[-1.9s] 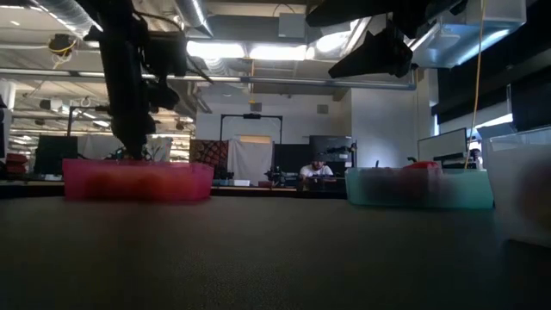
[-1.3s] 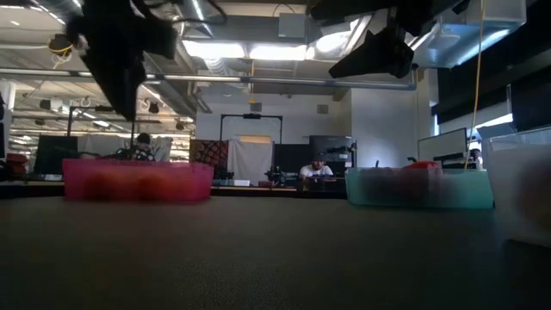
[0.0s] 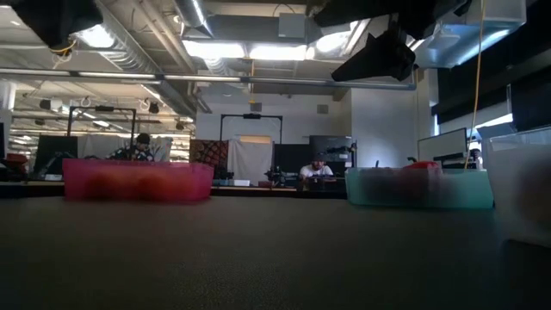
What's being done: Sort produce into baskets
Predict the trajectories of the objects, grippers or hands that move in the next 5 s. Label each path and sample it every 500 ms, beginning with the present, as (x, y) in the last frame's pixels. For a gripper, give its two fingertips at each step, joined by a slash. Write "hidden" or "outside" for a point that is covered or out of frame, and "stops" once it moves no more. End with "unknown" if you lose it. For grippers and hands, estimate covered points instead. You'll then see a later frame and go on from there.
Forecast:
right gripper: (331, 76)/(314, 20) (331, 76)/(313, 20) (331, 76)/(313, 20) (331, 76)/(313, 20) (331, 76)/(313, 20) (331, 75)/(313, 20) (330, 75)/(312, 19) (313, 63)/(298, 16) (269, 35)/(265, 10) (229, 9)/(233, 5) (213, 0)/(218, 0)

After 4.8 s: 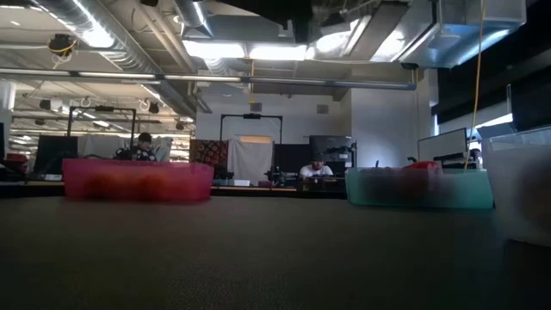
left gripper: outside outside outside outside outside outside outside outside (190, 14)/(192, 9) (189, 40)/(191, 35) (187, 44)/(188, 38)
right gripper: (213, 0)/(218, 0) outside outside outside outside outside outside outside (418, 96)/(412, 91) (351, 116)/(345, 112) (377, 107)/(374, 100)

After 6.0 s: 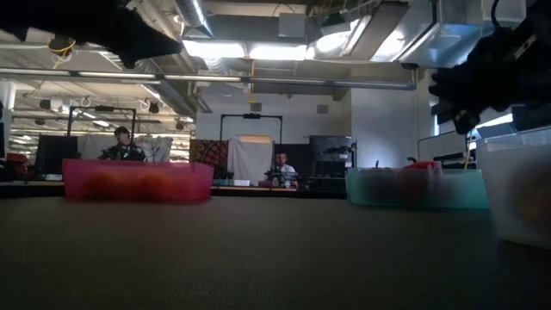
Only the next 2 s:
left gripper: (181, 50)/(182, 45) (150, 54)/(150, 48) (144, 72)/(144, 65) stops

